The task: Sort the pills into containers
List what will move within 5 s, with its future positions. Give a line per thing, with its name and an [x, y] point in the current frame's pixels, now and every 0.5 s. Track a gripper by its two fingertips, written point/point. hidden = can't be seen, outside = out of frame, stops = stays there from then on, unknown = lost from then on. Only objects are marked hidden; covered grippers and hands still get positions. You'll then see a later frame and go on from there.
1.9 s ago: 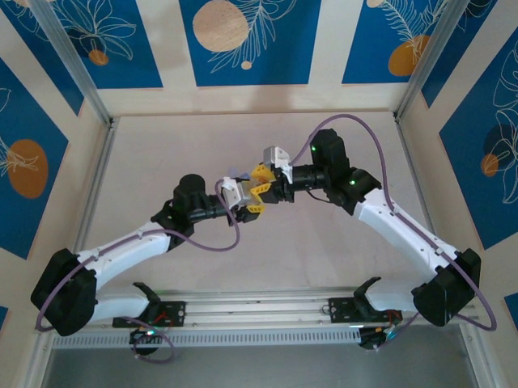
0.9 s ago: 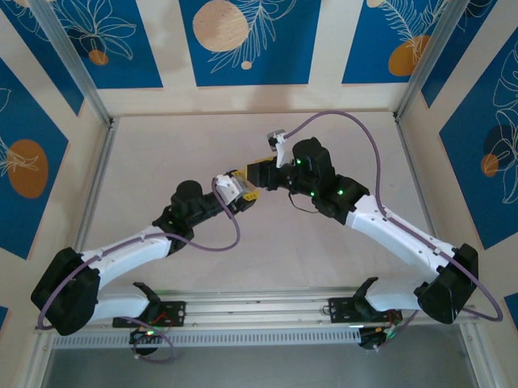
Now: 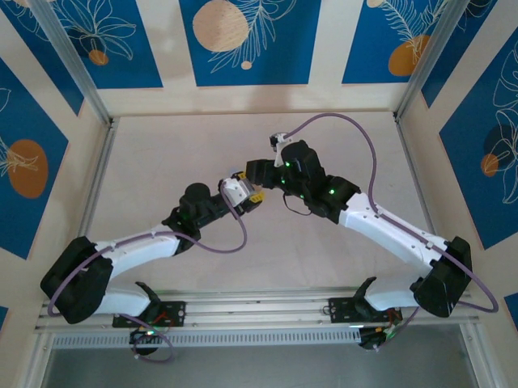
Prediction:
clear pill bottle with orange cap: [253, 183] [256, 183] [258, 185] [260, 186] [259, 188] [253, 191] [253, 196] [253, 198] [253, 198] [251, 196] [248, 185]
robot's left gripper: [254, 178]/[263, 191] [258, 178]/[266, 191] [260, 177]/[268, 191] [261, 180]/[269, 194] [259, 180]/[265, 195] [261, 190]/[263, 206] [262, 195]/[262, 211] [262, 197]/[262, 213] [263, 198]/[263, 214] [259, 195]/[261, 210] [251, 182]/[259, 196]
robot's right gripper: [250, 165]/[264, 164] [250, 164]/[266, 163] [252, 164]/[272, 163] [252, 161]/[274, 160] [269, 156]/[284, 146] [265, 195]/[264, 176] [259, 200]/[256, 177] [259, 201]/[255, 180] [255, 200]/[251, 185] [253, 196]/[253, 184] [249, 178]/[255, 171]

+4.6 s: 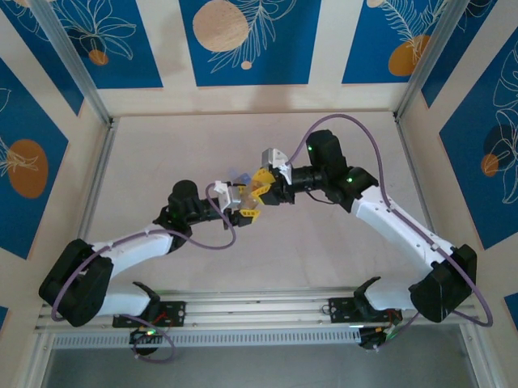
clear pill bottle with orange cap: [251, 196] [247, 183] [250, 181] [253, 179] [256, 184] [258, 194] [259, 205] [260, 204] [258, 201] [251, 192] [249, 188]
robot's left gripper: [257, 194]/[260, 210] [249, 180]/[258, 193] [248, 175]/[257, 187] [253, 174]/[263, 187] [255, 175]/[265, 189] [262, 186]/[268, 201] [266, 202]/[268, 219] [269, 199]/[270, 216] [268, 197]/[270, 213] [260, 188]/[266, 202] [255, 185]/[263, 199]
robot's right gripper: [252, 195]/[252, 183] [248, 174]/[256, 169] [249, 166]/[262, 169] [253, 161]/[269, 167] [265, 151]/[281, 158] [269, 169]/[278, 154] [270, 200]/[265, 179] [266, 209]/[259, 190] [261, 203]/[258, 191] [254, 190]/[258, 181] [256, 186]/[261, 179]

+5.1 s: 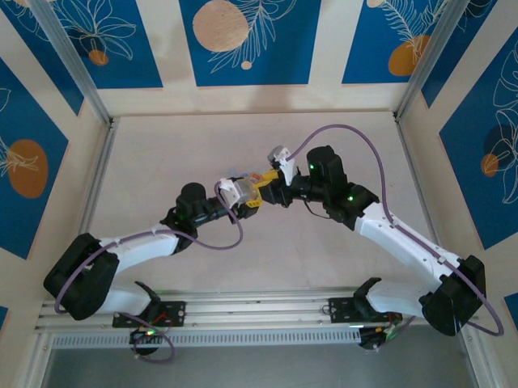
clear pill bottle with orange cap: [248, 187] [253, 188] [255, 200] [255, 202] [254, 204] [253, 198] [251, 192] [253, 198] [253, 201] stops
robot's left gripper: [255, 185]/[263, 199] [257, 187]/[264, 201] [263, 196]/[265, 212] [264, 199]/[265, 216] [264, 201]/[265, 218] [257, 196]/[261, 212] [254, 187]/[260, 202] [259, 194]/[262, 210] [261, 198]/[263, 214] stops
robot's right gripper: [257, 185]/[262, 179] [261, 188]/[269, 175] [272, 196]/[273, 172] [262, 208]/[255, 186] [256, 206]/[252, 193] [257, 199]/[259, 189] [261, 198]/[265, 182] [260, 204]/[258, 180] [256, 205]/[251, 186] [251, 201]/[249, 194] [249, 204]/[249, 195]

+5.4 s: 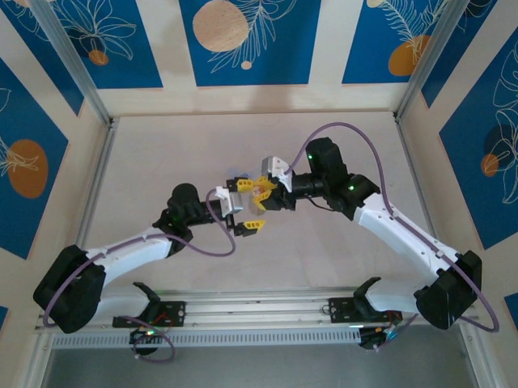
clear pill bottle with orange cap: [258, 200] [267, 184] [276, 168] [285, 152] hidden hidden hidden hidden hidden hidden hidden
robot's left gripper: [258, 188]/[265, 219] [245, 175]/[261, 205] [203, 169]/[232, 180] [201, 175]/[229, 183] [197, 174]/[225, 179] [184, 176]/[209, 171] [193, 179]/[212, 173] [200, 182]/[217, 176] [203, 181]/[220, 176] [211, 175]/[222, 172] [220, 176]/[229, 175]
robot's right gripper: [253, 198]/[254, 189] [269, 165]/[274, 158] [282, 157]/[289, 154] [281, 140]/[288, 137] [280, 141]/[295, 136] [266, 152]/[279, 146] [253, 170]/[265, 165] [252, 167]/[265, 162] [245, 179]/[258, 173] stops

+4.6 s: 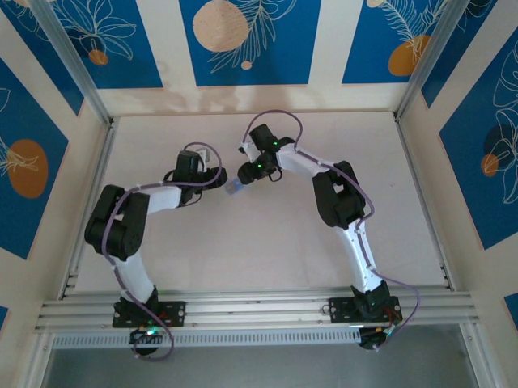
robot's left gripper: [214, 176]/[224, 174] [222, 175]/[231, 174] [228, 179]/[235, 179] [227, 181]/[236, 180] [217, 185]/[226, 181] [225, 192]/[233, 187] [226, 191]/[233, 185] [225, 189]/[233, 184] [223, 185]/[232, 181] stops
robot's right gripper: [244, 179]/[255, 174] [245, 179]/[257, 174] [246, 179]/[257, 173] [246, 179]/[257, 174] [245, 179]/[257, 174] [244, 169]/[257, 165] [240, 176]/[252, 173] [243, 176]/[255, 174] [251, 176]/[264, 174] [244, 178]/[256, 176] [246, 179]/[258, 178]

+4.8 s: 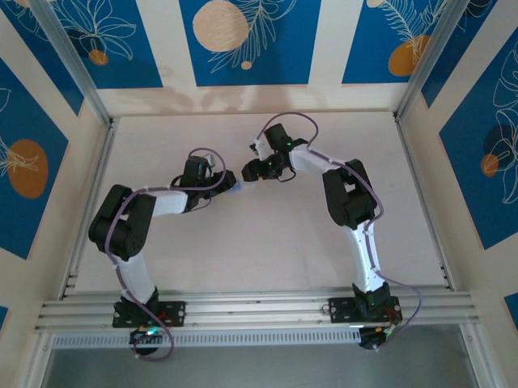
robot's left gripper: [225, 183]/[235, 179] [221, 182]/[232, 178] [213, 177]/[225, 173] [212, 176]/[224, 172] [213, 181]/[225, 177] [214, 186]/[225, 183] [215, 186]/[226, 183] [217, 188]/[229, 186] [220, 191]/[230, 189] [222, 191]/[232, 189] [215, 173]/[227, 172]

